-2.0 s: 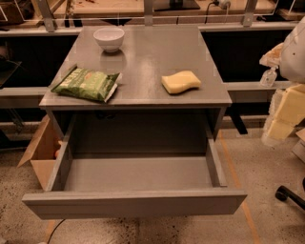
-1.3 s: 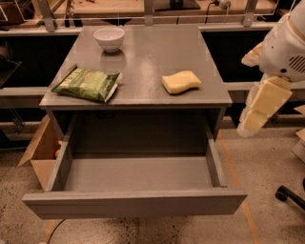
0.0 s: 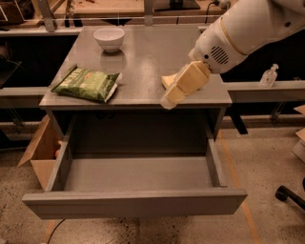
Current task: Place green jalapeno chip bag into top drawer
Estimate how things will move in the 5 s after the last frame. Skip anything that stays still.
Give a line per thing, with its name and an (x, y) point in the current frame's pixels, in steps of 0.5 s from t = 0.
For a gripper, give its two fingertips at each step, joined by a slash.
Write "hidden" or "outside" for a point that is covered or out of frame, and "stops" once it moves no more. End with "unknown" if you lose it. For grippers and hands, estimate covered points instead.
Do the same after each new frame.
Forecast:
green jalapeno chip bag: (87, 84) (87, 84) (87, 84) (87, 84) (87, 84) (87, 84) (87, 84) (87, 84) (85, 84) (86, 83) (93, 81)
robot gripper with yellow fingers: (166, 105)/(191, 56) (142, 98)/(170, 53) (112, 89)/(144, 50) (90, 88)/(118, 51) (76, 92)/(102, 57) (69, 96)/(93, 62) (68, 99)/(90, 66) (71, 101)/(91, 68) (79, 98)/(92, 74) (89, 92)/(95, 78) (101, 86)/(103, 79)

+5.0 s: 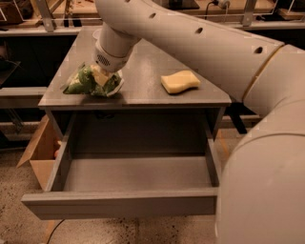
green jalapeno chip bag: (93, 81) (106, 85) (109, 89) (116, 109) (125, 134) (132, 149) (133, 154) (132, 145) (132, 136) (132, 136) (138, 147)
robot gripper with yellow fingers: (101, 86)/(103, 79) (115, 89)/(117, 82) (118, 92)/(120, 85) (127, 112)/(128, 105) (135, 135)/(136, 128) (141, 150)/(142, 142) (142, 156)/(142, 149) (140, 148)/(141, 142) (140, 141)/(141, 134) (140, 140)/(141, 134) (137, 145)/(143, 131)

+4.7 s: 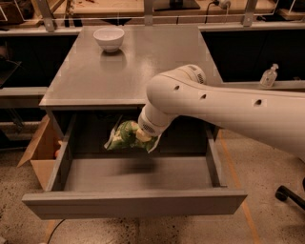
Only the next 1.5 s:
green jalapeno chip bag: (132, 136) (141, 153) (144, 158) (144, 158)
robot gripper with yellow fingers: (140, 141)/(141, 134) (135, 147)/(144, 129) (142, 153)/(157, 129) (155, 159)/(174, 131)

